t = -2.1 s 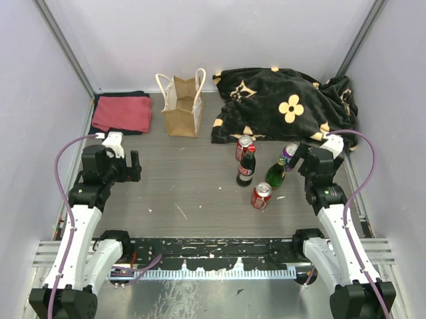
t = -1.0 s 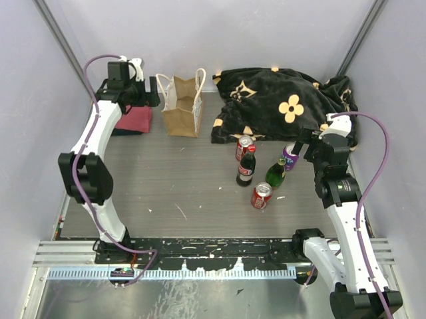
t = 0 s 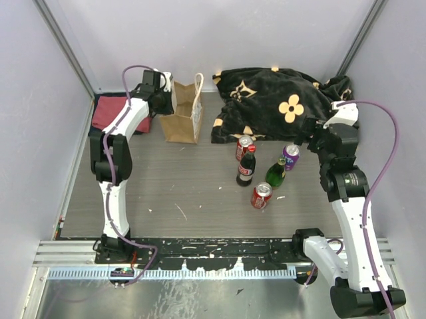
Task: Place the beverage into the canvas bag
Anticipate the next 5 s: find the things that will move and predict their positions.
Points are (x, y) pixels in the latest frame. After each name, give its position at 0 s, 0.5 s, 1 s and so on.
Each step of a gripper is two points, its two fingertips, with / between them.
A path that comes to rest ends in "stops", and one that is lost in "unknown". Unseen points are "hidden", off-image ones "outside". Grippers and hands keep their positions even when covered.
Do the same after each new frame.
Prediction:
brown canvas bag: (181, 112) (181, 140) (176, 164) (180, 161) (188, 163) (195, 166) stops
robot's left gripper: (171, 112)/(172, 112) (165, 139)/(166, 139) (157, 159)/(158, 159) (162, 162)/(163, 161) (176, 167)/(178, 166) (173, 168)/(192, 159) (167, 159)/(187, 152) (164, 157)/(184, 150) (160, 161)/(180, 153) stops
robot's right gripper: (303, 129)/(331, 135) (308, 129)/(338, 135) (308, 135)/(337, 142) (307, 136)/(336, 143) (307, 138)/(335, 145) (299, 142)/(326, 147) (286, 119)/(311, 123) (230, 115)/(256, 110) (238, 144)/(265, 142) (242, 148)/(267, 149) (244, 153)/(261, 154)

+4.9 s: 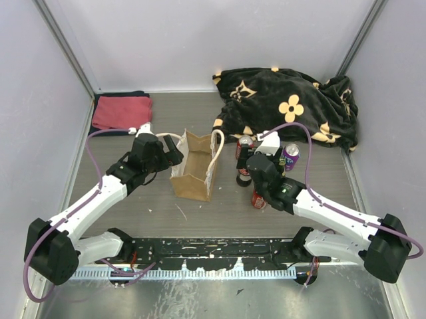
cola bottle with red cap: (246, 167) (248, 167) (249, 156) (246, 131) (229, 111) (209, 99) (205, 98) (196, 123) (191, 128) (185, 140) (186, 144)
robot's left gripper: (162, 162)/(181, 154) (161, 163)/(181, 155) (161, 155)/(181, 148) (149, 138)/(169, 129) (139, 140)/(159, 129) (140, 145)/(159, 134) (142, 146)/(160, 135) (143, 150)/(161, 139) (144, 153)/(162, 142) stops
robot's right gripper: (243, 152)/(264, 153) (247, 152)/(258, 153) (248, 148)/(259, 147) (241, 111)/(254, 110) (216, 87)/(229, 84) (200, 76)/(212, 73) (195, 73)/(207, 70) (188, 105)/(198, 101) (180, 110)/(189, 106) (170, 123)/(179, 118) (175, 127)/(184, 122)

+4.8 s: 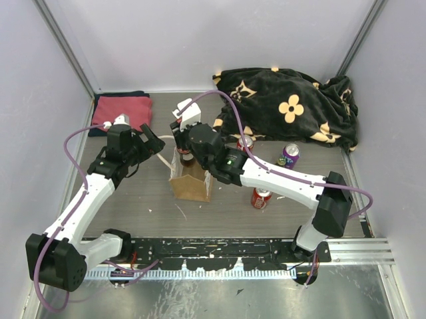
green glass bottle: (276, 173) (276, 173) (276, 173) (276, 173) (276, 173) (276, 173) (276, 173) (276, 173) (276, 173) (278, 172) (273, 139)
robot's left gripper: (145, 153)/(163, 142) (146, 155)/(164, 145) (147, 155)/(165, 144) (148, 158)/(165, 147) (148, 157)/(166, 147) (144, 152)/(163, 145) (144, 157)/(163, 151) stops
robot's right gripper: (174, 128)/(183, 123) (182, 127)/(191, 124) (182, 131)/(189, 128) (180, 130)/(188, 127) (171, 128)/(192, 120) (211, 98)/(239, 95) (265, 139)/(290, 142) (272, 155)/(294, 160) (271, 164)/(288, 168) (276, 164)/(288, 167) (274, 126)/(286, 128)

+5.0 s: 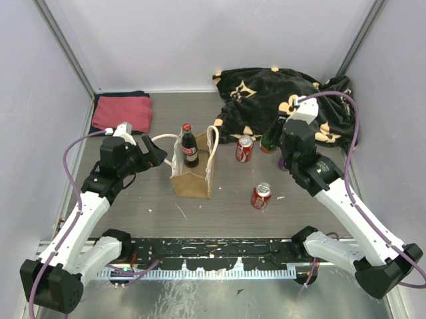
green glass bottle: (273, 136) (226, 136) (200, 140) (198, 150) (201, 156) (203, 158) stops
robot's right gripper: (273, 123)/(285, 125) (227, 98)/(241, 97) (196, 128)/(208, 125) (191, 134)/(202, 131) (193, 148)/(204, 144) (199, 148)/(210, 144) (197, 150)/(207, 146) (192, 147)/(210, 140) (216, 98)/(239, 96) (234, 126)/(254, 126) (233, 141)/(253, 140)

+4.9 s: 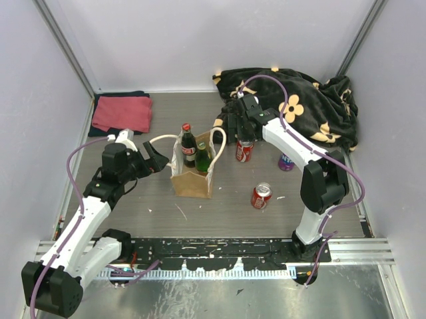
red cola can: (244, 149) (246, 149) (247, 150) (248, 150) (248, 150) (248, 150) (248, 150) (242, 116) (196, 116) (185, 138) hidden
robot's right gripper: (233, 141)/(253, 140) (233, 141)/(254, 140) (236, 141)/(257, 141) (238, 135)/(260, 135) (240, 149)/(260, 148) (240, 150)/(259, 149) (241, 150)/(257, 149) (238, 120)/(256, 119) (192, 111)/(211, 105) (182, 145)/(200, 137) (181, 155)/(198, 146)

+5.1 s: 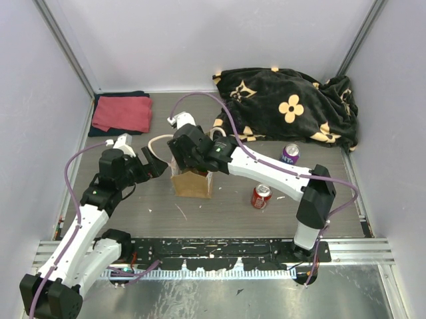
robot's left gripper: (148, 169)/(166, 163) (148, 170)/(166, 164) (148, 171)/(166, 166) (148, 172)/(166, 167) (148, 173)/(166, 167) (149, 174)/(167, 169) (155, 178)/(171, 172) (159, 176)/(176, 170) (161, 178)/(179, 173) (162, 180)/(180, 176) (162, 183)/(180, 181)
robot's right gripper: (181, 159)/(197, 149) (182, 167)/(196, 158) (182, 171)/(196, 161) (182, 172)/(197, 164) (177, 167)/(195, 157) (169, 145)/(191, 134) (247, 120)/(274, 119) (274, 139)/(298, 143) (281, 144)/(304, 150) (282, 152)/(304, 159) (284, 154)/(299, 158)

